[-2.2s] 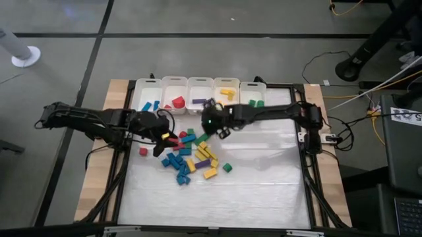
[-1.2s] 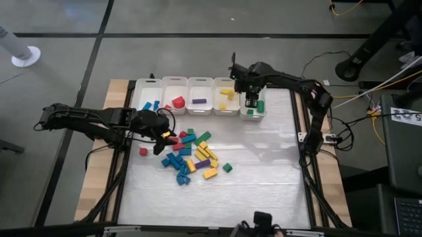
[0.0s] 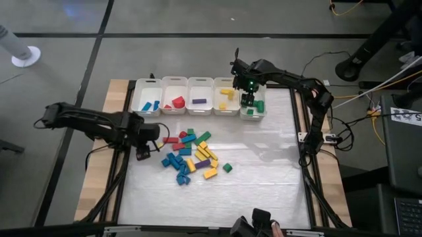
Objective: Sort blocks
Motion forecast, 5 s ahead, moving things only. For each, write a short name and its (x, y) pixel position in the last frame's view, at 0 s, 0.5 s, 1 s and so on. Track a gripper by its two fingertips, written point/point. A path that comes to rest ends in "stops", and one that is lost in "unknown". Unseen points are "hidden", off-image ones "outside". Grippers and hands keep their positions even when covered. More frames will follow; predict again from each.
robot's left gripper: (146, 144)/(147, 151) (142, 147)/(142, 154) (141, 148)/(141, 155) (140, 149)/(140, 154) (151, 149)/(151, 154) (166, 136)/(166, 141) (173, 108)/(174, 112) (174, 87)/(177, 94) (170, 84)/(175, 91) (169, 85)/(174, 92) (168, 92)/(172, 99)
robot's right gripper: (246, 98)/(249, 89) (246, 98)/(249, 89) (246, 98)/(249, 89) (247, 97)/(250, 88) (247, 97)/(249, 88) (245, 125)/(244, 114) (237, 153)/(233, 142) (230, 162)/(232, 151) (225, 170)/(230, 161) (224, 170)/(230, 161) (225, 165)/(228, 160)

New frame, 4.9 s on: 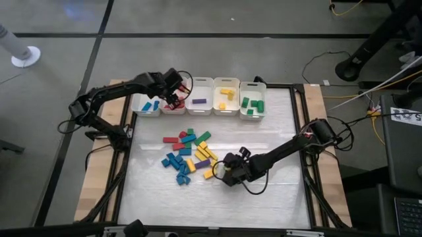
green cube: (228, 167) hidden hidden hidden hidden hidden hidden (253, 95) stops
robot's left gripper: (168, 90)/(173, 96) (169, 112)/(172, 119) (171, 129)/(172, 136) (164, 134)/(165, 142) (169, 137)/(170, 144) (168, 139)/(169, 143) (168, 139)/(168, 142) (169, 134)/(169, 137) (169, 103)/(169, 106) (168, 86)/(170, 92) (168, 88)/(172, 96)
robot's right gripper: (226, 166)/(229, 162) (231, 143)/(234, 139) (248, 104)/(251, 99) (253, 94)/(259, 87) (248, 96)/(255, 89) (234, 108)/(238, 101) (226, 127)/(228, 118) (219, 141)/(220, 130) (218, 157)/(217, 146) (219, 170)/(216, 160) (213, 176)/(209, 165)

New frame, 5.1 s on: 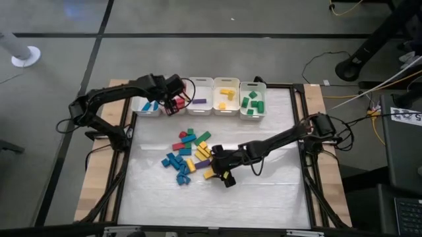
yellow rectangular block: (210, 173) (210, 172) (210, 171) (209, 171) hidden hidden hidden hidden (231, 103) stops
long purple block: (202, 164) (202, 164) (202, 164) (202, 164) (202, 164) (202, 164) (202, 164) (205, 164) (209, 164) stops
robot's left gripper: (168, 93)/(172, 101) (172, 121)/(175, 128) (172, 148)/(174, 157) (179, 169)/(181, 178) (172, 179)/(175, 188) (168, 185)/(170, 194) (170, 182)/(173, 191) (177, 179)/(180, 187) (184, 174)/(187, 181) (183, 178)/(185, 183) (179, 178)/(183, 187)
robot's right gripper: (212, 177)/(209, 166) (211, 178)/(208, 168) (211, 174)/(210, 169) (211, 175)/(209, 169) (210, 160)/(207, 154) (217, 116)/(216, 110) (224, 97)/(225, 90) (222, 95)/(224, 88) (218, 102)/(219, 95) (213, 116)/(213, 109) (210, 134)/(208, 126)

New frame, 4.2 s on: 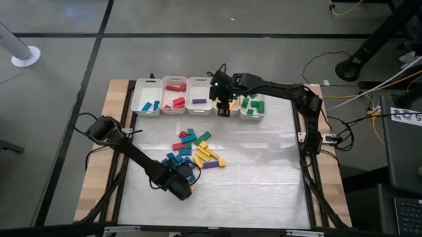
robot's left gripper: (185, 175)/(187, 180) (182, 177)/(185, 185) (178, 178)/(182, 188) (176, 179)/(178, 183) (159, 140)/(162, 145) (140, 89)/(146, 92) (142, 82)/(147, 85) (140, 87)/(148, 91) stops
robot's right gripper: (217, 106)/(217, 99) (211, 123)/(210, 116) (210, 139)/(208, 132) (208, 157)/(208, 149) (201, 165)/(202, 157) (193, 167)/(195, 160) (195, 169)/(197, 162) (194, 169)/(198, 163) (191, 174)/(196, 168) (190, 176)/(194, 170) (191, 175)/(192, 174)

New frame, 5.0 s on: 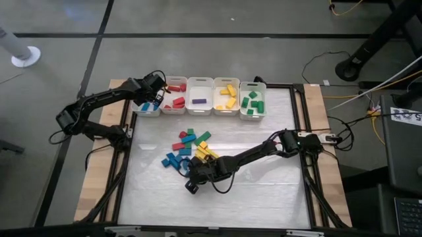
blue arch block: hidden hidden hidden (169, 104) (165, 104) (164, 103) (164, 103) (164, 101) (158, 94) (152, 93) hidden
robot's left gripper: (141, 89)/(148, 93) (136, 94)/(142, 99) (133, 97)/(141, 101) (155, 97)/(160, 99) (159, 102)/(164, 105) (160, 102)/(164, 105) (161, 103)/(163, 105) (161, 102)/(163, 104) (149, 89)/(153, 91) (146, 94)/(152, 97) (147, 98)/(154, 101)
robot's right gripper: (191, 175)/(192, 174) (182, 166)/(182, 165) (174, 122)/(174, 121) (174, 104)/(174, 103) (167, 104)/(167, 102) (165, 102)/(165, 101) (165, 103)/(165, 101) (165, 105)/(166, 98) (181, 105)/(183, 97) (189, 140)/(189, 133) (187, 147)/(186, 140)

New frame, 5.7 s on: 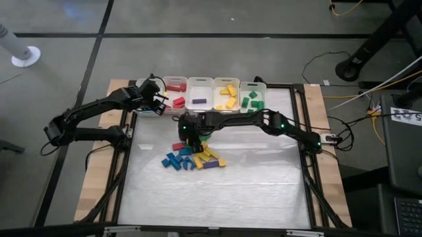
robot's left gripper: (151, 100)/(157, 103) (151, 100)/(158, 104) (162, 112)/(167, 114) (170, 111)/(175, 113) (172, 111)/(176, 114) (173, 111)/(175, 113) (174, 111)/(175, 112) (174, 110)/(175, 111) (174, 109)/(174, 109) (170, 97)/(171, 97) (148, 87)/(149, 88)
robot's right gripper: (188, 142)/(186, 135) (187, 142)/(186, 136) (185, 131)/(185, 126) (181, 115)/(181, 110) (177, 113)/(178, 108) (176, 113)/(177, 108) (176, 112)/(177, 108) (177, 112)/(178, 107) (177, 114)/(178, 105) (193, 103)/(194, 94) (232, 96)/(235, 87)

